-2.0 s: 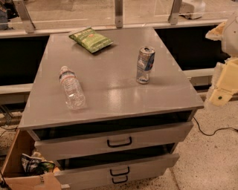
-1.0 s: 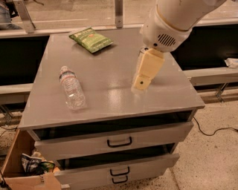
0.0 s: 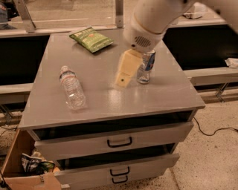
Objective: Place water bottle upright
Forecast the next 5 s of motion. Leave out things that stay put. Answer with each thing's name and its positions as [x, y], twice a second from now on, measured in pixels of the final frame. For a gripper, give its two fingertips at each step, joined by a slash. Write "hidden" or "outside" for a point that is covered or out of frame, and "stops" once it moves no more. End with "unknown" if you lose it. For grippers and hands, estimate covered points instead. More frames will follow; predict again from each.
clear plastic water bottle: [72, 89] [72, 89] [72, 89] [72, 89] [72, 89] [72, 89] [72, 89] [72, 89] [73, 88] [80, 81] [92, 69]
robot gripper with yellow fingers: [118, 88]/[124, 34] [91, 82]/[106, 37] [72, 76]/[97, 42] [63, 74]/[99, 48] [55, 74]/[97, 57] [51, 77]/[95, 61] [48, 82]/[93, 65] [56, 88]/[82, 71] [61, 88]/[76, 76] [67, 78]/[81, 66] [75, 65]/[90, 52]

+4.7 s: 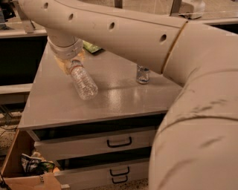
clear plastic water bottle: [82, 78] [96, 64] [98, 56] [93, 53] [81, 54] [73, 55] [71, 58] [70, 57] [70, 56] [70, 56] [71, 59]
robot gripper with yellow fingers: [69, 75]/[83, 62] [78, 59]/[93, 47] [78, 48]/[92, 37] [73, 44]/[85, 32] [63, 46]/[74, 32] [56, 48]/[65, 32] [54, 51]/[63, 34] [54, 50]/[65, 33] [54, 48]/[66, 32] [55, 48]/[68, 32] [57, 50]/[70, 34]

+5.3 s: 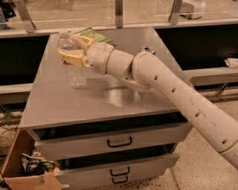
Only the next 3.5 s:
robot gripper with yellow fingers: [58, 51]/[71, 35] [60, 52]/[73, 36] [58, 53]/[71, 37] [58, 66]/[77, 39] [63, 79]/[96, 36] [78, 73]/[110, 25] [106, 57]/[135, 11] [129, 44]/[154, 2]

